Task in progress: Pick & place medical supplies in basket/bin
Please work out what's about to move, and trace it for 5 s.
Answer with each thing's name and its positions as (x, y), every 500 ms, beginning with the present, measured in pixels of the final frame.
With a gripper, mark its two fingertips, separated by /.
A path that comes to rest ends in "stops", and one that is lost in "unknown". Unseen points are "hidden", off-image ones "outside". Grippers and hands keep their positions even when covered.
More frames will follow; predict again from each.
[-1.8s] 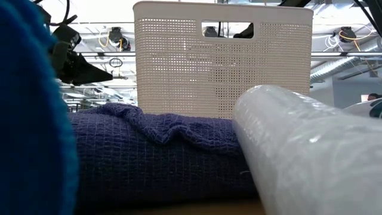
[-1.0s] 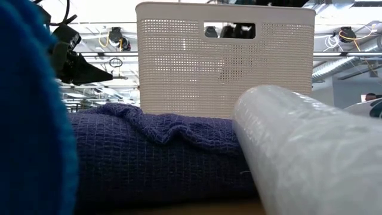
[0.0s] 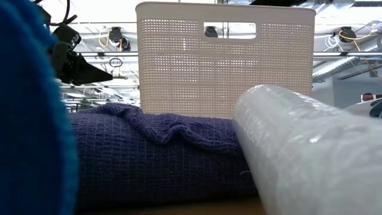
robot's left gripper: (113, 76)/(113, 76) (113, 76)/(113, 76) (113, 76)/(113, 76) (113, 77)/(112, 76) (112, 80)/(112, 79) (111, 84)/(111, 84) (112, 61)/(111, 60) outside outside outside (231, 67)/(248, 29)
robot's right gripper: (249, 11)/(249, 11) outside (288, 15)/(288, 15) (302, 5)/(302, 5) (303, 15)/(303, 15) (307, 26)/(307, 26) (312, 21)/(312, 21) stops

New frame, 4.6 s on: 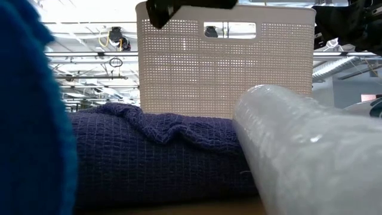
small white gauze roll: hidden hidden hidden hidden (221, 91) hidden hidden hidden (112, 27) (119, 21) hidden
plastic-wrapped white roll: (313, 152) (308, 150) (302, 147) (298, 145) (308, 149) (313, 150) stops
robot's left gripper: (233, 2)/outside (231, 79)/(250, 41) (222, 115)/(242, 92) (217, 160)/(235, 157) (217, 151)/(218, 149) outside outside outside (117, 27)/(116, 25) (122, 19)/(122, 17) outside

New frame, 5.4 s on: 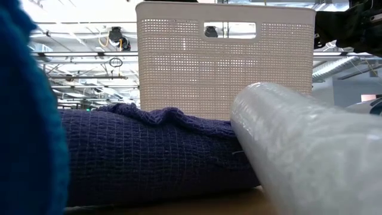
robot's left gripper: (209, 18)/(211, 16) (227, 84)/(228, 82) (220, 100)/(221, 99) (221, 96)/(222, 95) (238, 93)/(238, 92) (228, 128)/(229, 128) (227, 139)/(228, 138) (227, 133)/(230, 131) (220, 45)/(219, 37) outside outside

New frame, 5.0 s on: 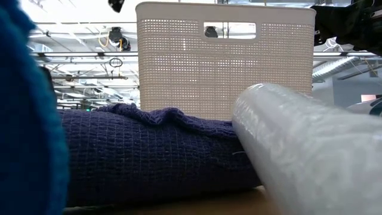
robot's left gripper: outside (119, 10)/(119, 10) (115, 42)/(115, 42) (112, 61)/(112, 61) (111, 60)/(111, 60) (112, 61)/(111, 61) (113, 63)/(113, 62) stops
robot's right gripper: (313, 17)/(313, 17) (313, 17)/(313, 17) (312, 19)/(312, 19) (310, 24)/(310, 24) (309, 19)/(309, 19) outside outside outside outside outside outside

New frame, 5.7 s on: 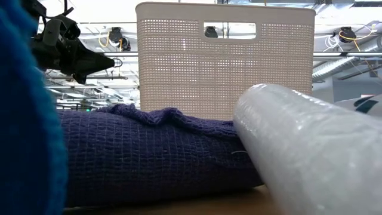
white and teal packet: (360, 109) (366, 105) hidden hidden hidden hidden hidden hidden (251, 1) (227, 11) hidden
plastic-wrapped white roll: (313, 150) (305, 151) stops
purple bandage roll: (156, 156) (153, 154) (149, 153) stops
robot's left gripper: (115, 62)/(114, 61) (114, 62)/(114, 61) (115, 62)/(114, 61) (115, 63)/(114, 61) (115, 63)/(114, 61) (115, 63)/(114, 61) (115, 63)/(114, 61) (115, 63)/(114, 62) (114, 68)/(113, 67) stops
robot's right gripper: outside outside outside outside outside outside outside outside outside outside (216, 42)/(216, 42)

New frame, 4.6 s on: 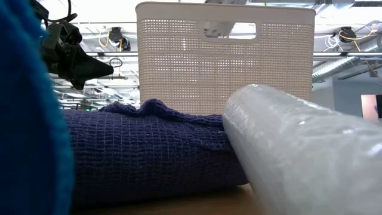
robot's left gripper: (114, 70)/(113, 68) (114, 70)/(113, 68) (114, 70)/(114, 69) (114, 70)/(114, 69) (114, 69)/(114, 68) (114, 70)/(114, 68) (114, 70)/(114, 68) (114, 70)/(114, 69) (114, 70)/(114, 69) (114, 70)/(114, 69) (112, 45)/(110, 43)
robot's right gripper: outside (213, 50)/(213, 50) (209, 87)/(209, 87) (217, 109)/(217, 109) (215, 103)/(213, 104) (227, 16)/(224, 21) (269, 3)/(269, 3) (293, 16)/(293, 16) (292, 33)/(292, 33) (296, 47)/(296, 47) (296, 46)/(296, 46)

